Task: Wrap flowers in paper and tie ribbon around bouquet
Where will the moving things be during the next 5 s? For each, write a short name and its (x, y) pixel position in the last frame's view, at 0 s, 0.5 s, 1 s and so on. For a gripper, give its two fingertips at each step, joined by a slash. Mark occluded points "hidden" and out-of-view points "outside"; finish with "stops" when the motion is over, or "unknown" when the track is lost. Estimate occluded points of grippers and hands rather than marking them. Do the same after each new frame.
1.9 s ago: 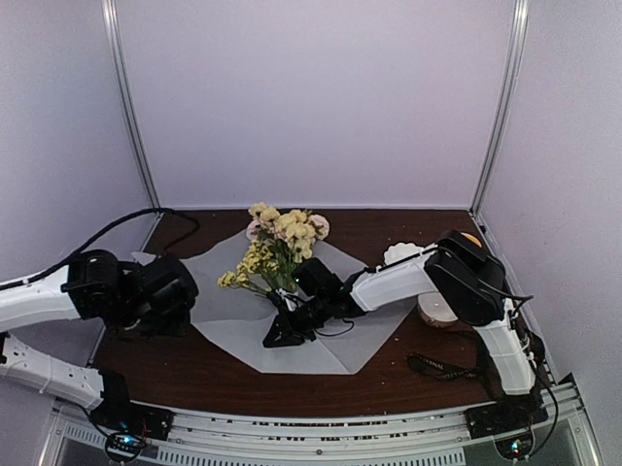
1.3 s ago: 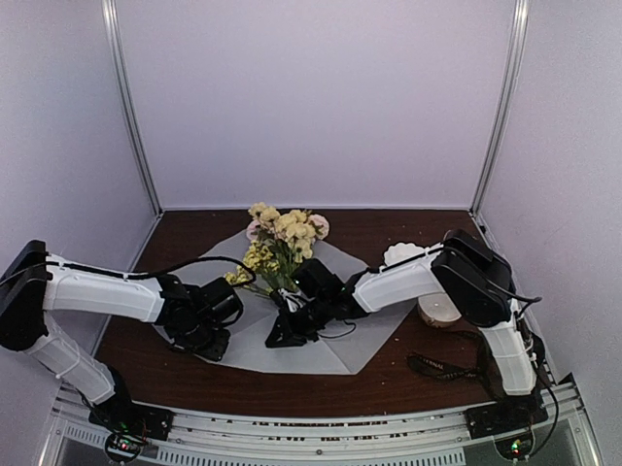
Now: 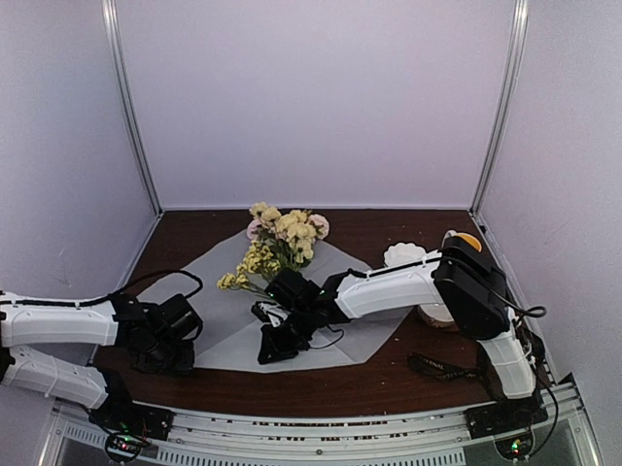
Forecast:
white wrapping paper: (270, 305) (273, 304) (276, 303) (279, 302) (277, 302) (275, 303) (274, 303) (273, 303) (288, 296) (304, 293) (313, 295)
robot's left gripper: (177, 367)/(191, 367) (163, 365)/(183, 363) (176, 367)/(200, 356) (199, 358)/(218, 345) (199, 354)/(223, 339) (186, 366)/(201, 350) (195, 357)/(213, 342) (200, 354)/(200, 354) (216, 319)/(216, 319) (275, 313)/(275, 313) (290, 333)/(290, 333)
robot's right gripper: (262, 361)/(265, 360) (274, 363)/(278, 362) (276, 363)/(280, 362) (277, 362)/(280, 361) (277, 362)/(280, 361) (277, 361)/(281, 360) (278, 361)/(281, 360) (277, 360)/(280, 360) (277, 360)/(280, 359) (279, 352)/(282, 353) (301, 300)/(304, 303)

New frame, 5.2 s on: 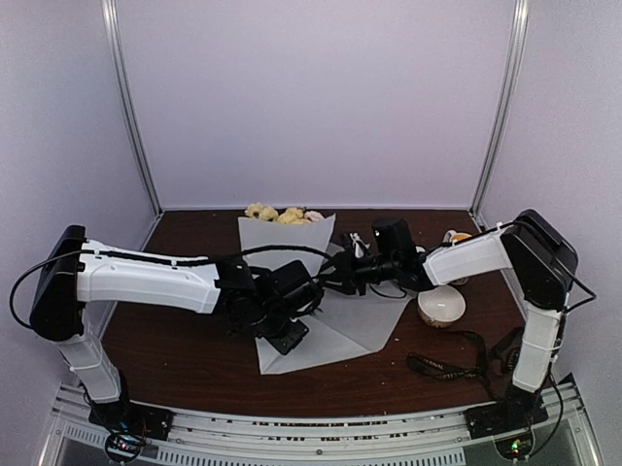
robot's left gripper: (292, 335)/(292, 335) (292, 335)/(292, 335) (291, 336)/(291, 336) (290, 331)/(296, 337) (292, 308)/(314, 328) (290, 294)/(322, 321) (268, 287)/(303, 311) (230, 284)/(252, 299) (281, 316)/(293, 332) (293, 325)/(303, 345) (300, 330)/(309, 350)
robot's right gripper: (314, 275)/(319, 282) (323, 239)/(332, 251) (307, 258)/(307, 259) (311, 271)/(311, 271) (312, 277)/(313, 277) (313, 282)/(313, 282) (310, 282)/(310, 283) (308, 280)/(309, 280) (312, 287)/(313, 287) (310, 283)/(311, 283) (309, 281)/(311, 282)

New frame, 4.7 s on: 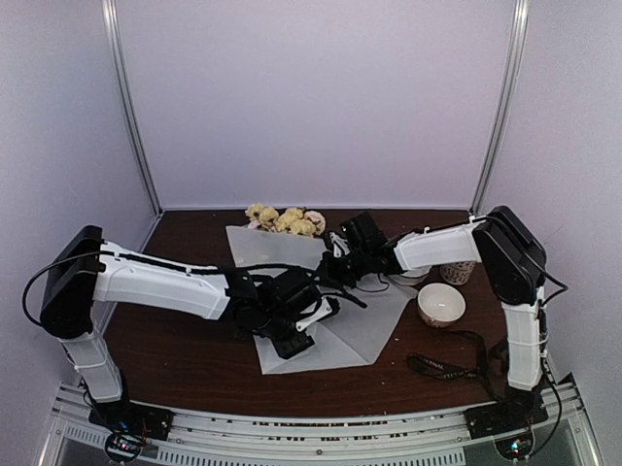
white wrapping paper: (311, 299) (311, 299) (311, 299) (310, 299) (303, 297) (296, 295) (290, 294) (287, 294) (288, 294) (285, 294) (282, 294)
robot's left gripper: (296, 327)/(306, 347) (300, 333)/(308, 351) (302, 335)/(309, 352) (302, 336)/(309, 352) (303, 336)/(309, 351) (304, 338)/(309, 349) (303, 337)/(309, 350) (295, 310)/(306, 332) (258, 310)/(273, 320) (265, 309)/(279, 318) (257, 301)/(275, 314)
robot's right gripper: (310, 282)/(310, 282) (309, 281)/(314, 282) (350, 242)/(368, 241) (392, 322)/(411, 320) (378, 321)/(379, 321) (334, 295)/(334, 295) (299, 287)/(300, 287) (302, 303)/(302, 303) (301, 305)/(302, 305) (272, 290)/(272, 290) (272, 304)/(273, 304)

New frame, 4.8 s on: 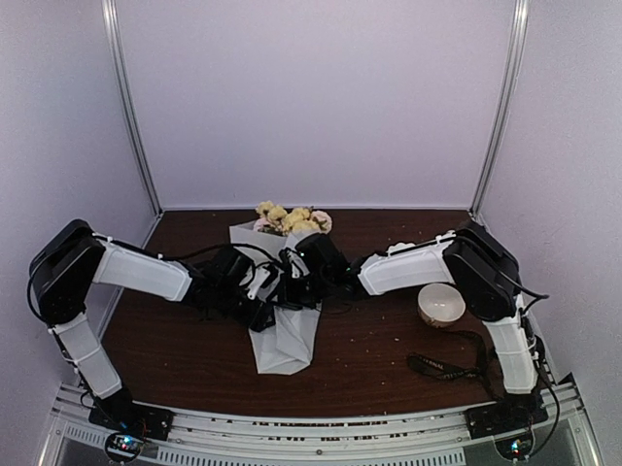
white wrapping paper: (282, 294) (282, 294) (282, 294) (280, 292) (270, 283) (275, 283) (279, 282) (286, 281) (296, 277) stops
yellow and pink flower bouquet: (290, 256) (290, 256) (290, 256) (290, 254) (286, 250) (290, 250) (294, 249) (300, 248) (309, 245) stops
robot's left gripper: (259, 310)/(277, 322) (257, 299)/(276, 311) (271, 322)/(289, 330) (272, 323)/(272, 323) (248, 329)/(248, 329) (248, 329)/(248, 329) (247, 329)/(247, 329) (271, 310)/(271, 310) (277, 314)/(277, 314) (274, 313)/(275, 313) (242, 305)/(250, 303)
robot's right gripper: (269, 301)/(270, 301) (276, 305)/(276, 305) (276, 304)/(277, 304) (273, 293)/(281, 295) (293, 251)/(305, 253) (304, 275)/(322, 279) (302, 286)/(303, 286) (332, 276)/(332, 276) (338, 259)/(349, 258) (291, 306)/(301, 305) (288, 304)/(298, 303)

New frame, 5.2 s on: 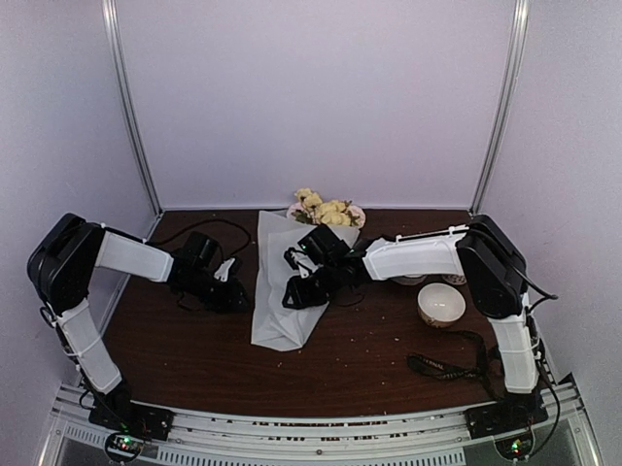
yellow and pink flower bouquet: (313, 245) (315, 244) (315, 244) (315, 244) (315, 244) (314, 244) (313, 244) (312, 244) (307, 243) (301, 242) (295, 240)
robot's left gripper: (248, 310)/(254, 308) (271, 313)/(273, 313) (261, 279)/(271, 278) (271, 280)/(281, 278) (281, 281)/(281, 281) (266, 291)/(266, 291) (266, 289)/(266, 289) (266, 289)/(266, 289) (266, 288)/(266, 288) (261, 284)/(261, 284) (261, 290)/(261, 290)
robot's right gripper: (284, 305)/(294, 304) (277, 308)/(287, 307) (278, 309)/(288, 308) (278, 310)/(288, 308) (279, 311)/(289, 309) (302, 314)/(312, 305) (269, 363)/(271, 343) (296, 360)/(291, 343) (303, 349)/(303, 349) (321, 348)/(320, 348) (329, 356)/(326, 347)

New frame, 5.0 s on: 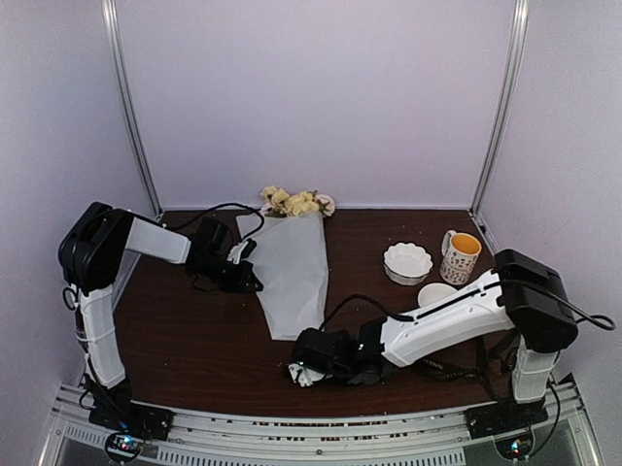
black ribbon with gold lettering: (476, 363) (476, 363) (476, 363) (476, 363) (476, 363) (476, 361) (471, 364) (410, 365) (386, 367) stops
robot's right gripper: (329, 356)/(326, 347) (287, 302)/(289, 296) (292, 358)/(293, 352) (397, 342)/(406, 336) (467, 330)/(487, 334) (464, 330)/(474, 333) (438, 334)/(438, 334) (258, 283)/(267, 276) (299, 259)/(333, 242) (305, 296)/(333, 303) (306, 302)/(317, 306)

